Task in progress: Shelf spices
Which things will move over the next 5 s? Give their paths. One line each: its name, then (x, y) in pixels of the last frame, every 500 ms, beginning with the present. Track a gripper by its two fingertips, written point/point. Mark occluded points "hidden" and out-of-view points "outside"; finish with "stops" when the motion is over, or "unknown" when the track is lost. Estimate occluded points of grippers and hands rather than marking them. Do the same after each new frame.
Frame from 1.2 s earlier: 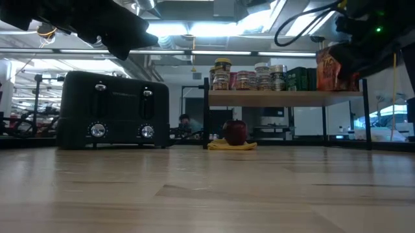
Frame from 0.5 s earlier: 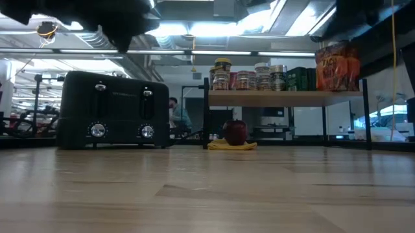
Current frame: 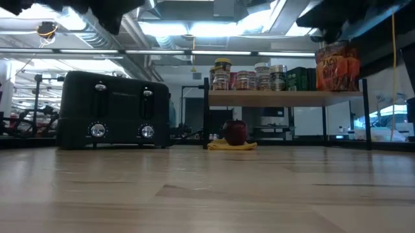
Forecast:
robot's left gripper: outside (137, 27)/(128, 15) (124, 34)/(113, 23) (118, 49)/(112, 41) (106, 51)/(99, 43) (106, 55)/(99, 47) (107, 52)/(101, 45) (107, 52)/(99, 46) stops
robot's right gripper: (298, 21)/(298, 21) (319, 51)/(318, 51) (320, 37)/(319, 38) (321, 59)/(320, 59) (326, 35)/(325, 36) (329, 46)/(329, 47) (328, 55)/(328, 56) stops

